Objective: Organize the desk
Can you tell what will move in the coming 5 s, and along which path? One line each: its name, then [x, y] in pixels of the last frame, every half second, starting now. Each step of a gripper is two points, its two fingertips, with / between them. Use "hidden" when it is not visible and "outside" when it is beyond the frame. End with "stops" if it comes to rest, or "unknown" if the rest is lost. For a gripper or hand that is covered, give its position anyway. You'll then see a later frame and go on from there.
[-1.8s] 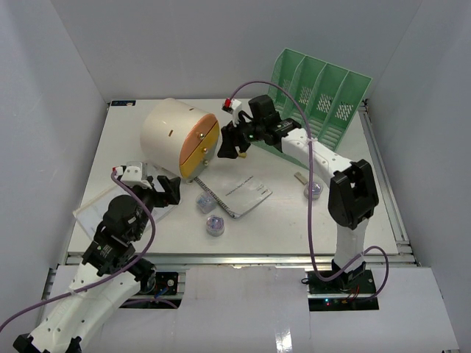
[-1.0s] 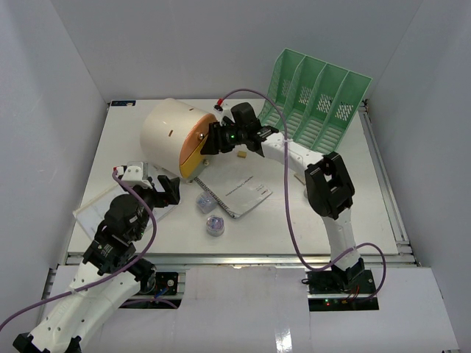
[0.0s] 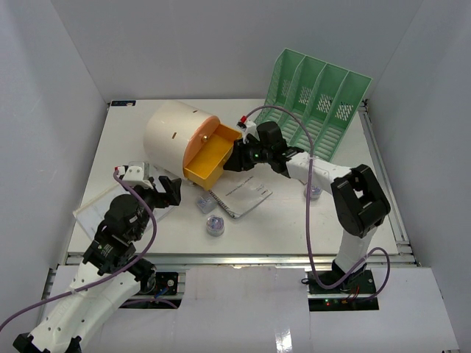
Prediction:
clear jar of paper clips: [215, 225] [215, 225] [215, 225] [215, 225] hidden hidden hidden hidden hidden [232, 146] hidden
robot's left gripper: [153, 177]/[179, 178] [164, 177]/[189, 182] [195, 200]/[214, 205] [202, 231]/[226, 231] [204, 224]/[228, 224] [208, 222]/[225, 222] [232, 213]/[247, 221] [221, 133]/[238, 137] [223, 128]/[241, 133] [222, 124]/[245, 131] [196, 144]/[220, 156]
robot's right gripper: [224, 167]/[228, 166] [227, 172]/[234, 167] [248, 183]/[253, 165] [282, 183]/[287, 165] [283, 184]/[287, 167] [284, 184]/[288, 166] [285, 183]/[289, 166] [288, 182]/[292, 165] [288, 184]/[292, 166] [289, 184]/[293, 167] [303, 194]/[320, 183]

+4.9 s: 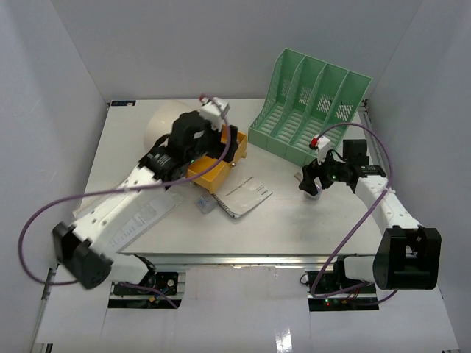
clear jar of paper clips: [313, 190] [313, 190] hidden [273, 160] [227, 145] hidden [219, 156] stops
robot's left gripper: [212, 134]/[236, 144] [175, 172]/[200, 183] [172, 175]/[197, 186] [172, 175]/[196, 185] [171, 175]/[196, 185] [170, 175]/[195, 185] [173, 176]/[197, 186] [189, 188]/[211, 198] [195, 203]/[214, 211] [196, 192]/[216, 205] [201, 192]/[217, 206]
robot's right gripper: [299, 187]/[313, 174] [306, 197]/[325, 189] [307, 192]/[322, 185] [283, 178]/[291, 167] [227, 142]/[231, 127] [216, 159]/[220, 146] [217, 161]/[225, 140] [249, 170]/[252, 144] [280, 205]/[281, 180] stops

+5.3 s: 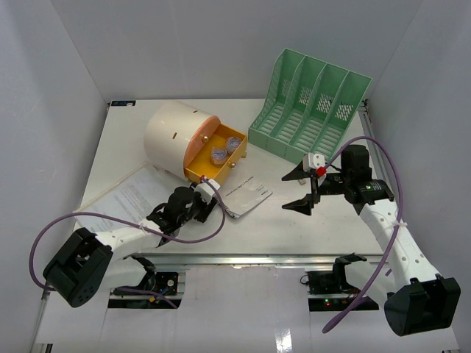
yellow drawer: [216, 157] [216, 157] [216, 157] [216, 157] [216, 157] [216, 157] [216, 157] [212, 155] [203, 152] [198, 150] [198, 150]
clear jar of paper clips: [233, 145] [233, 145] [233, 145] [233, 145] [233, 145] [233, 145] [233, 145] [228, 143] [217, 138] hidden hidden
clear jar of paper clips: [219, 156] [219, 156] [219, 156] hidden hidden [219, 156] [219, 156] [215, 154] [205, 149] hidden hidden
clear jar of paper clips: hidden hidden [219, 199] [221, 157] hidden hidden [208, 170] [203, 167] [194, 162] hidden hidden
robot's left gripper: [202, 196]/[213, 206] [201, 197]/[213, 207] [214, 201]/[222, 215] [210, 150]/[223, 161] [199, 149]/[219, 163] [193, 131]/[218, 145] [136, 97]/[159, 96] [154, 116]/[170, 114] [158, 120]/[173, 118] stops
robot's right gripper: [281, 205]/[281, 179] [282, 204]/[282, 178] [282, 204]/[282, 178] [282, 203]/[283, 178] [282, 203]/[283, 178] [279, 198]/[283, 175] [263, 163]/[268, 158] [245, 168]/[247, 167] [217, 152]/[218, 151] [206, 147]/[209, 145] [215, 173]/[220, 161]

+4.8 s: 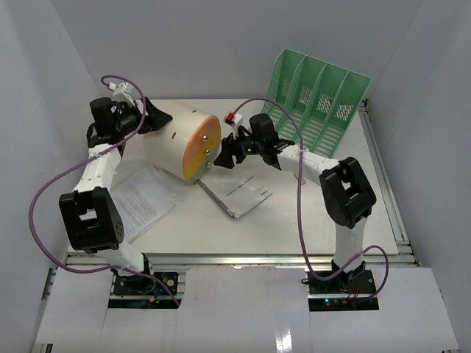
grey-green drawer: [199, 163] [199, 163] [199, 163] [201, 163] [214, 165] stops
long beige eraser: [300, 178] hidden hidden hidden hidden hidden [300, 178] hidden hidden [252, 148] [235, 157]
robot's left gripper: [156, 119]/[172, 117] [156, 121]/[171, 118] [155, 121]/[171, 118] [155, 122]/[170, 118] [154, 122]/[170, 118] [139, 113]/[159, 109] [133, 109]/[156, 110] [180, 164]/[194, 176] [183, 177]/[197, 190] stops
robot's right gripper: [214, 163]/[221, 154] [213, 177]/[219, 166] [207, 167]/[215, 160] [206, 165]/[209, 163] [225, 177]/[228, 174] [231, 182]/[240, 167] [273, 173]/[287, 161] [294, 181]/[306, 173] [298, 183]/[302, 181] [271, 171]/[273, 167] [223, 150]/[224, 146]

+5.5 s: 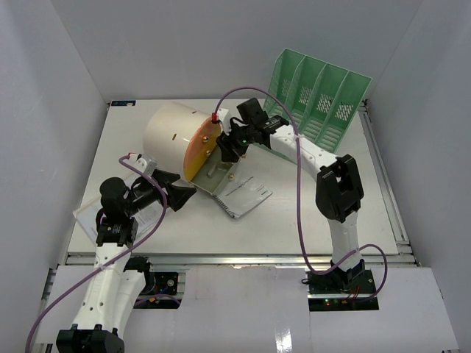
small yellow eraser: [242, 154] [242, 154] hidden hidden hidden hidden [255, 163] [237, 158] [215, 176] stops
robot's left gripper: [180, 176]/[195, 189] [180, 176]/[195, 189] [180, 175]/[195, 189] [180, 175]/[195, 189] [180, 175]/[195, 188] [180, 175]/[195, 188] [180, 175]/[195, 188] [179, 175]/[195, 188] [175, 171]/[192, 183] [156, 128]/[178, 132] [147, 121]/[169, 121]
robot's right gripper: [222, 160]/[228, 149] [241, 151]/[247, 141] [249, 164]/[252, 152] [243, 164]/[245, 149] [242, 162]/[243, 149] [242, 158]/[242, 153] [256, 166]/[256, 162] [235, 159]/[235, 154] [221, 168]/[222, 154] [241, 151]/[241, 151] [240, 171]/[240, 171]

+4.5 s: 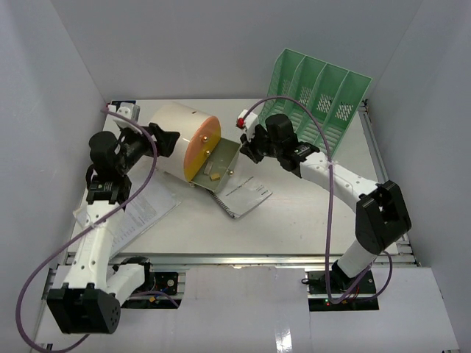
grey-green drawer: [215, 165] [214, 165] [209, 164] [203, 162] stops
white spiral notebook: [233, 188] [233, 188] [233, 188] [233, 188] [233, 188] [233, 188] [233, 188] [235, 187] [252, 194] [266, 201] [270, 203]
robot's left gripper: [156, 128]/[178, 132] [147, 121]/[169, 121] [148, 122]/[170, 124] [144, 125]/[165, 124] [132, 118]/[155, 114] [200, 195]/[214, 198] [207, 219]/[225, 211] [223, 205]/[235, 195] [238, 204]/[239, 204] [255, 216]/[255, 216] [254, 217]/[254, 217]
robot's right gripper: [241, 151]/[241, 151] [240, 171]/[240, 171] [210, 160]/[210, 160] [213, 162]/[213, 162] [259, 162]/[270, 144] [283, 177]/[296, 157] [284, 180]/[295, 160] [284, 180]/[295, 160] [285, 180]/[296, 160] [285, 173]/[300, 166] [285, 178]/[301, 177]

